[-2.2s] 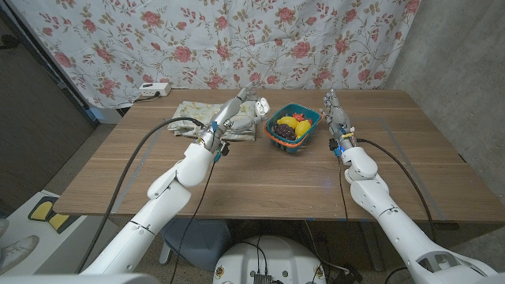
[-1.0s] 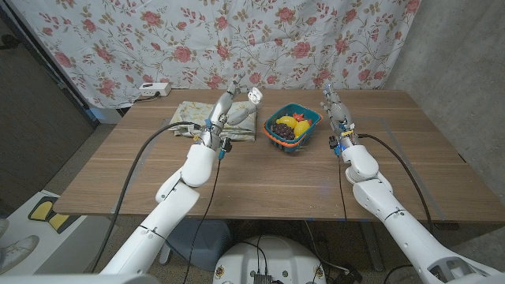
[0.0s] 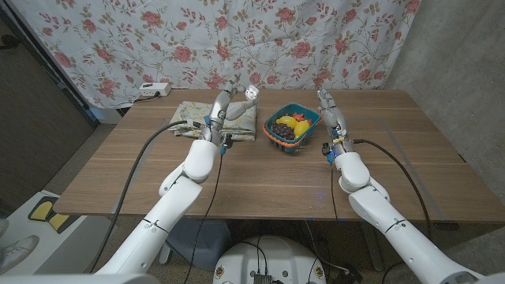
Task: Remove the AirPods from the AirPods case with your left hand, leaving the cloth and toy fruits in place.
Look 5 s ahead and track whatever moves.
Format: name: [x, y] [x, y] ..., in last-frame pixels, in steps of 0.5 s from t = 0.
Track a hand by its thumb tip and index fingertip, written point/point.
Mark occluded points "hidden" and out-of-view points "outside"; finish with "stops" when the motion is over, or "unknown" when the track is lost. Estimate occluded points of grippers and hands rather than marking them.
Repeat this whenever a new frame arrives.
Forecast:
white AirPods case: [252, 92] [251, 88] [251, 85] [252, 84] [252, 84] [252, 83] [250, 82] [250, 81] [252, 81] stops
left robot hand: [255, 100]/[238, 74] [254, 95]/[236, 72] [256, 91]/[235, 72] [258, 88]/[235, 73] [258, 87]/[236, 73] stops
right robot hand: [320, 108]/[321, 89] [318, 100]/[321, 88] [313, 95]/[319, 87] [305, 95]/[317, 86] [298, 99]/[313, 87] [290, 102]/[309, 87] [283, 106]/[303, 89] [278, 109]/[299, 88] [273, 109]/[298, 86] [269, 109]/[296, 85] [267, 106]/[295, 83]

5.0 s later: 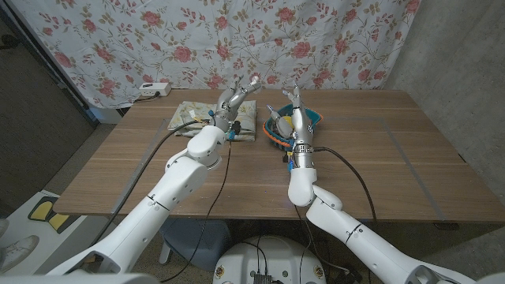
white AirPods case: [256, 82] [256, 83] [257, 84] [259, 85] [260, 86] [262, 87] [263, 88] [264, 89] [266, 90] [268, 92] [270, 93]
left robot hand: [260, 84]/[241, 77] [261, 84]/[241, 77] [262, 86]/[243, 79] [263, 87]/[245, 80] [265, 88]/[246, 82] [267, 89]/[247, 83] [268, 89]/[249, 84] [270, 90]/[251, 84] [272, 92]/[253, 85] [275, 93]/[259, 84] [276, 94]/[260, 84]
right robot hand: [267, 106]/[295, 83] [264, 103]/[293, 81] [260, 103]/[288, 79] [257, 103]/[285, 78] [256, 102]/[284, 77] [257, 103]/[283, 76] [258, 103]/[284, 75] [259, 103]/[284, 75] [261, 105]/[283, 76] [263, 106]/[285, 78] [265, 106]/[286, 79]

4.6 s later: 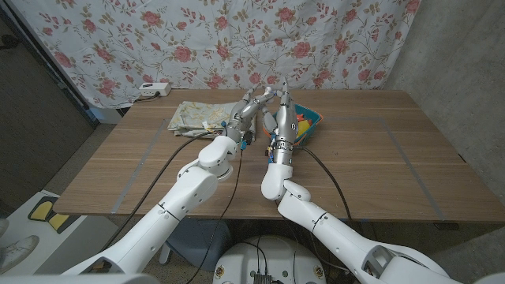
white AirPods case: [268, 92] [270, 93] [271, 94] [272, 95] [273, 96] [274, 97] [277, 98] [280, 99] [282, 101] [286, 102] [287, 100]
left robot hand: [275, 93]/[260, 84] [276, 94]/[260, 84] [278, 95]/[261, 85] [279, 97]/[261, 85] [280, 98]/[262, 85] [278, 97]/[263, 87] [275, 95]/[262, 89] [274, 95]/[261, 90] [274, 96]/[260, 91] [273, 98]/[259, 93] [272, 101]/[258, 96]
right robot hand: [264, 106]/[285, 78] [266, 106]/[286, 79] [267, 107]/[287, 79] [269, 108]/[287, 80] [270, 108]/[288, 81] [271, 108]/[289, 82] [273, 106]/[291, 84] [275, 104]/[292, 85] [278, 106]/[296, 87] [282, 106]/[302, 89] [283, 103]/[303, 88]

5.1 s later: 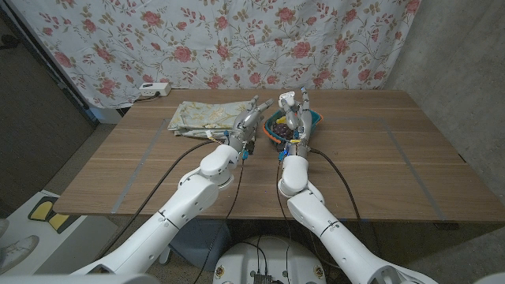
white AirPods case: [287, 99] [286, 99] [283, 100] [282, 103] [282, 105] [282, 105] [282, 105] [282, 104] [280, 103] stops
left robot hand: [271, 101]/[257, 96] [270, 104]/[256, 102] [268, 107]/[254, 107] [265, 107]/[251, 104] [260, 98]/[244, 93] [253, 91]/[237, 82] [247, 88]/[231, 76] [245, 80]/[223, 62] [248, 76]/[223, 51] [251, 74]/[230, 41] [255, 75]/[238, 37]
right robot hand: [283, 102]/[303, 88] [282, 100]/[301, 89] [280, 101]/[299, 91] [278, 103]/[297, 94] [278, 105]/[296, 96] [278, 106]/[296, 96] [278, 106]/[296, 96] [278, 106]/[296, 95] [276, 106]/[294, 94] [273, 105]/[291, 93] [272, 105]/[290, 93]

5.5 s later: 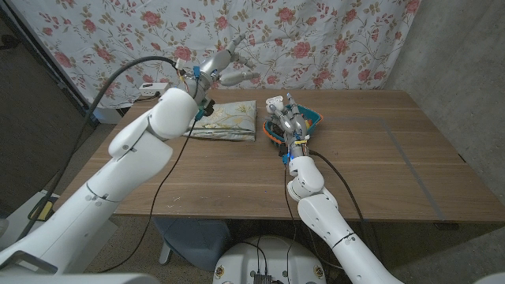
left robot hand: [259, 75]/[245, 34] [257, 74]/[249, 33] [254, 77]/[254, 36] [254, 82]/[262, 41] [254, 87]/[268, 46] [254, 88]/[268, 49] [257, 91]/[272, 55] [256, 95]/[273, 60] [257, 98]/[273, 63] [258, 99]/[273, 65] [259, 101]/[273, 68]

